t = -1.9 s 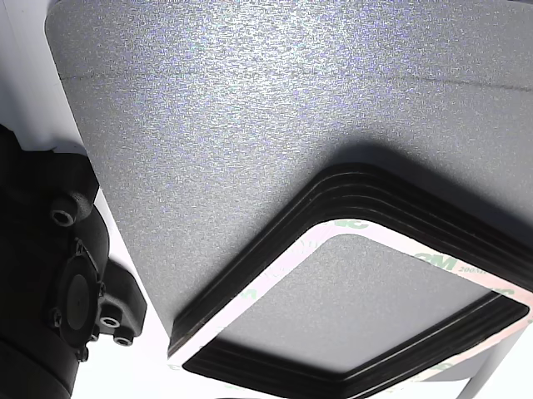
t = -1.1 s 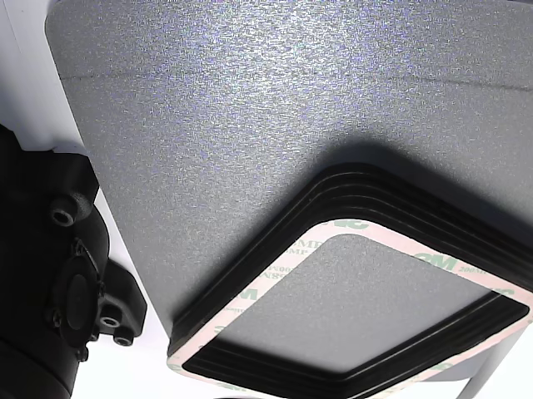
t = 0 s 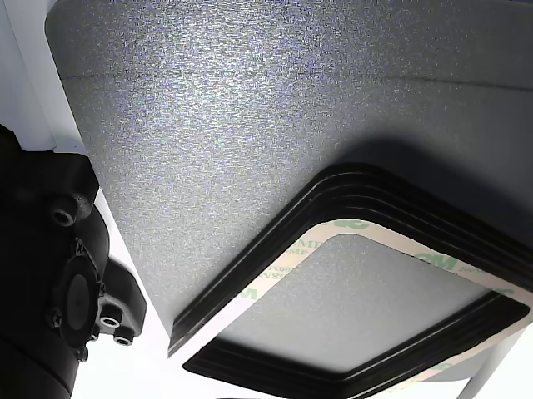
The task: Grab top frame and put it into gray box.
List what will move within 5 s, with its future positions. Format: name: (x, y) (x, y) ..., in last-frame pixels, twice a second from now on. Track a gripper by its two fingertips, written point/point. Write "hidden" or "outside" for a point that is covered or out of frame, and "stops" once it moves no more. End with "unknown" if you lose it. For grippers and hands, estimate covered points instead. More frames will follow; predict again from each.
black robot gripper: outside outside outside (487, 358)/(519, 383) (484, 341)/(510, 364) (482, 329)/(503, 350) (484, 327)/(501, 347) (488, 329)/(500, 346) (493, 331)/(500, 346) outside outside

